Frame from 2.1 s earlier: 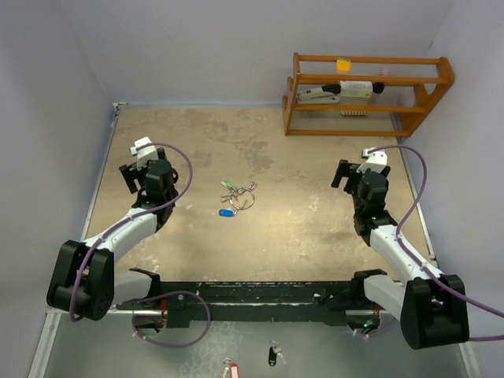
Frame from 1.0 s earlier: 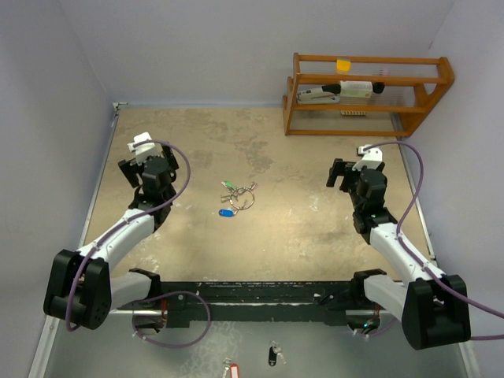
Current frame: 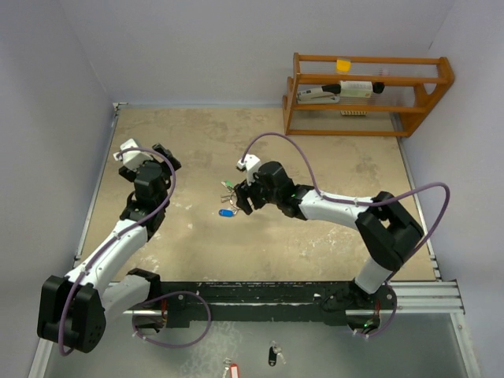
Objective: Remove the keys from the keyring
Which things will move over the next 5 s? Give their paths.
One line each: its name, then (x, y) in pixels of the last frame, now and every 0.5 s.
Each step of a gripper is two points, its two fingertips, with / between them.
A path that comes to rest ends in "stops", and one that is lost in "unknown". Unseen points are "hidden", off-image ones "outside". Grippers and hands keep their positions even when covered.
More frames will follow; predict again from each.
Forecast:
large metal keyring with clips: (240, 198) (240, 198) hidden (240, 198) (240, 198) hidden hidden (241, 198) (244, 199) (245, 199) (238, 176)
key with blue tag: (227, 213) (227, 213) (227, 213) hidden hidden hidden hidden (236, 208) hidden (240, 177) (236, 153)
key with green tag: (228, 185) (228, 185) hidden hidden hidden hidden hidden (229, 185) (232, 187) (239, 191) hidden
robot's left gripper: (145, 165)/(167, 151) (139, 170)/(161, 155) (138, 171)/(159, 155) (138, 171)/(159, 155) (138, 171)/(159, 155) (138, 171)/(159, 155) (138, 171)/(159, 155) (138, 170)/(159, 154) (144, 168)/(164, 154) (172, 152)/(195, 148) (213, 148)/(230, 157)
robot's right gripper: (237, 203)/(250, 191) (227, 214)/(234, 205) (224, 218)/(230, 209) (220, 216)/(226, 207) (220, 217)/(226, 208) (222, 215)/(228, 207) (234, 208)/(236, 205) (237, 202)/(237, 202) (243, 197)/(243, 197) (238, 166)/(238, 166) (235, 147)/(235, 147)

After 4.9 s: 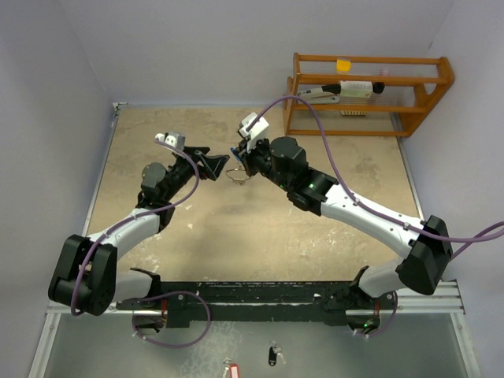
large metal keyring with clips: (238, 176) (241, 176) (242, 169) (246, 173) (243, 170) (245, 169) (230, 142) hidden (219, 148) (230, 148) (233, 149)
key with blue tag: (235, 154) (236, 146) (237, 140) (237, 139) (237, 137) (240, 136) (251, 132) hidden (228, 159) (239, 165) (242, 168)
key with green tag: hidden (243, 197) (239, 187) (249, 195) (245, 192) (252, 194) hidden hidden hidden (235, 174) (235, 175)
robot's left gripper: (209, 148)/(228, 156) (222, 151)/(236, 162) (228, 152)/(238, 161) (242, 160)/(251, 169) (248, 164)/(256, 172) (248, 168)/(248, 168) (229, 141)/(231, 142) (218, 150)/(219, 151) (226, 140)/(227, 141) (233, 145)/(234, 146) (237, 148)/(238, 149)
robot's right gripper: (235, 149)/(235, 149) (238, 139)/(238, 139) (238, 134)/(238, 134) (237, 133)/(237, 133) (237, 131)/(237, 131) (242, 131)/(242, 131) (262, 139)/(262, 139) (261, 155)/(269, 151) (256, 176)/(270, 165) (251, 172)/(266, 159) (244, 173)/(259, 159)

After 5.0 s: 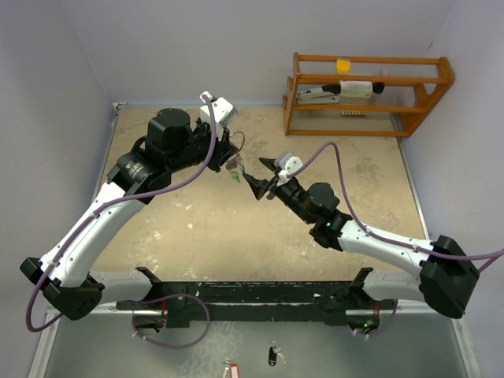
large metal keyring with clips: (233, 150) (232, 149) (232, 149) (232, 150) (232, 150) (233, 152) (269, 156) (281, 180) (287, 184) (285, 185) (284, 188)
key with blue tag: (242, 169) (242, 168) hidden hidden hidden (254, 160) hidden hidden hidden hidden hidden
key with green tag: (235, 176) (234, 176) (234, 176) (233, 176) (234, 178) (234, 179) (266, 178) (264, 205) (287, 202) (286, 202) (280, 206)
robot's left gripper: (237, 148)/(238, 149) (236, 148)/(238, 149) (236, 147)/(238, 148) (236, 147)/(237, 148) (236, 149)/(237, 150) (233, 149)/(234, 151) (237, 147)/(240, 149) (254, 153)/(257, 157) (267, 157)/(270, 164) (273, 176)/(274, 184) (278, 176)/(279, 185)
robot's right gripper: (243, 172)/(258, 158) (238, 170)/(251, 157) (236, 166)/(248, 155) (235, 164)/(245, 154) (238, 159)/(242, 155) (247, 160)/(247, 160) (274, 146)/(274, 146) (292, 163)/(292, 163) (294, 172)/(294, 172) stops

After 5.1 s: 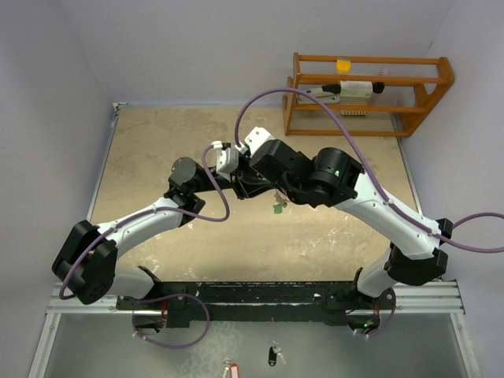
large metal keyring with clips: (283, 189) (279, 191) (275, 197) (276, 196) (278, 190) stops
key with green tag: (278, 208) (268, 221) (267, 221) (270, 216) (277, 207) (276, 207) (276, 213) (273, 205) (273, 204) (277, 212) (278, 210)

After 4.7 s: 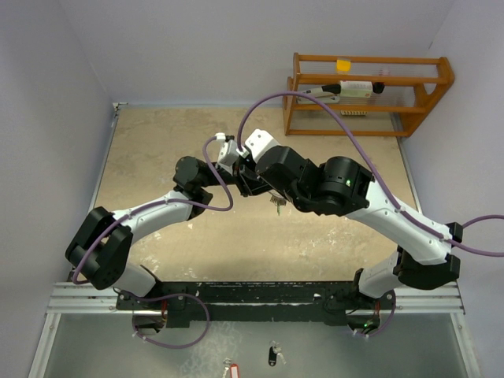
large metal keyring with clips: (280, 191) (279, 191) (278, 191) (279, 189) (280, 187) (281, 185) (281, 186) (277, 183) (276, 181) (274, 181) (272, 178)
key with green tag: (279, 209) (278, 210) (277, 210) (277, 210) (276, 209) (279, 206) (280, 207) (277, 205) (275, 202) stops
robot's left gripper: (285, 176)/(284, 183) (285, 177)/(285, 180) (286, 178)/(285, 179) (286, 176)/(286, 178) (286, 175)/(286, 180) (287, 173)/(287, 179) (286, 177)/(286, 178) (285, 171)/(285, 173) (285, 168)/(285, 169) (283, 168)/(284, 169) (281, 164)/(281, 166)

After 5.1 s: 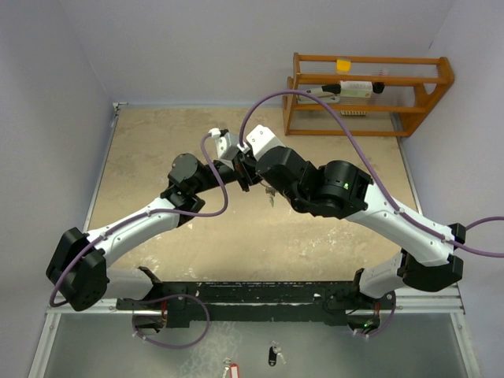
large metal keyring with clips: (271, 177) (267, 163) (258, 161) (250, 161) (243, 162) (246, 169) (250, 178) (252, 175) (253, 171) (254, 157) (251, 153)
key with green tag: (272, 200) hidden (261, 190) (257, 177) (251, 187) (252, 194) (253, 202) (253, 204) (253, 202) (254, 186) (252, 180)
robot's left gripper: (280, 163)/(280, 164) (268, 149)/(269, 150) (260, 142)/(261, 143) (251, 145)/(252, 146) (245, 145)/(246, 145) (249, 151)/(250, 152) (247, 159)/(248, 160) (245, 160)/(245, 162) (252, 150)/(253, 151) (251, 134)/(252, 135) (250, 132)/(250, 133)
robot's right gripper: (283, 170)/(283, 170) (278, 185)/(278, 185) (291, 175)/(291, 175) (320, 144)/(320, 144) (294, 166)/(294, 166) (287, 179)/(288, 179) (285, 188)/(290, 186) (285, 185)/(292, 182) (280, 182)/(287, 177) (268, 196)/(279, 183) (255, 192)/(267, 177)

